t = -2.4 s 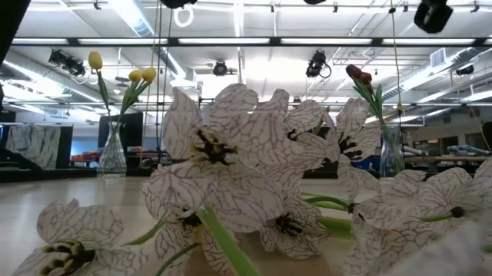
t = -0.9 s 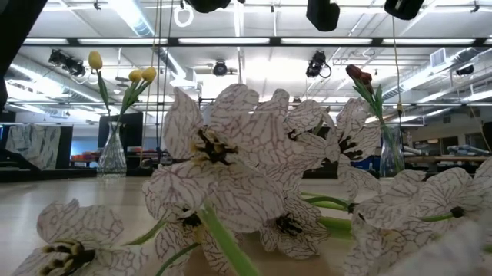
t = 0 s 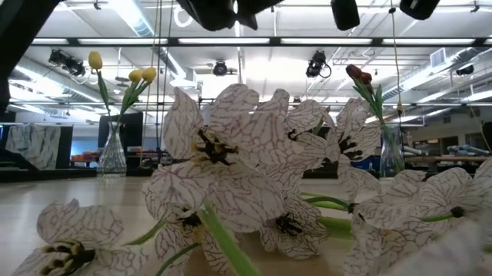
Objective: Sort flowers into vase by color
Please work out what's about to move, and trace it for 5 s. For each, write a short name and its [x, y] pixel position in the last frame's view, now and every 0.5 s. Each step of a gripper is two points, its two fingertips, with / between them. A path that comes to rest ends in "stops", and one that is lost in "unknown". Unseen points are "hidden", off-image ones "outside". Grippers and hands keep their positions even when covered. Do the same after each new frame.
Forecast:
robot's left gripper: outside [392, 13]/outside [301, 103]/[320, 82] [257, 126]/[277, 110] [256, 128]/[279, 115] [257, 129]/[280, 117] [256, 127]/[280, 115] [252, 128]/[276, 116] stops

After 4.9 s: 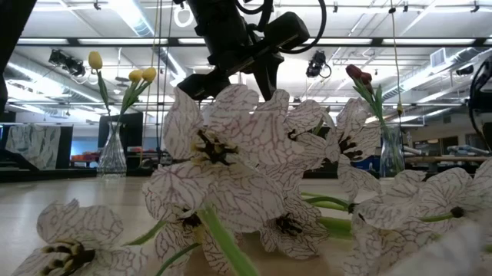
robot's left gripper: [251, 128]/[275, 117] [251, 128]/[275, 117] [251, 128]/[275, 117] [252, 128]/[274, 118] [252, 130]/[274, 119] [252, 130]/[274, 120] [252, 130]/[274, 121] [371, 14]/outside outside outside outside

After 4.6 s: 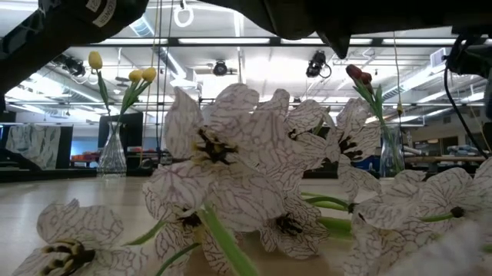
robot's left gripper: outside outside outside outside outside outside outside outside outside outside [402, 90]/[446, 41]

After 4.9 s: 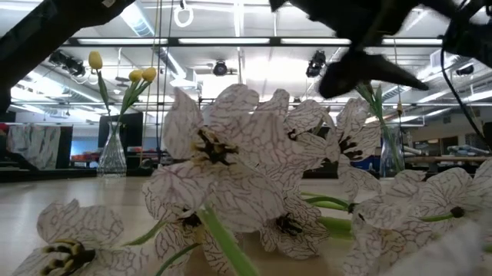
robot's left gripper: [432, 83]/[485, 22] [387, 87]/[429, 43] [392, 84]/[435, 38] [411, 71]/[454, 20] [409, 73]/[451, 24] [404, 78]/[444, 33] [399, 83]/[437, 43] [395, 86]/[432, 50] [396, 86]/[433, 50] [400, 82]/[438, 42] [375, 70]/[412, 27]

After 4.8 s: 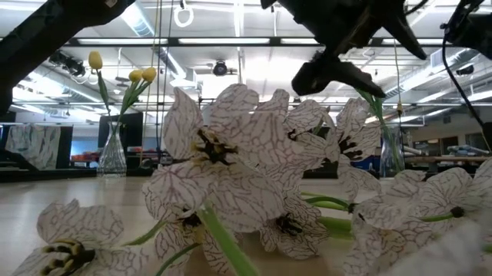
white purple-veined flower bunch: [265, 195] [265, 195] [265, 195] [265, 195] [265, 195] [272, 196] [274, 197] [337, 175] [378, 99] [369, 31] hidden
robot's left gripper: [383, 94]/[421, 56] [308, 32]/[333, 5] outside [199, 82]/[153, 70] [210, 160]/[155, 166] [215, 175]/[159, 181] [230, 184]/[187, 196] [195, 208]/[192, 208] [345, 86]/[346, 85] [366, 19]/[366, 18] outside

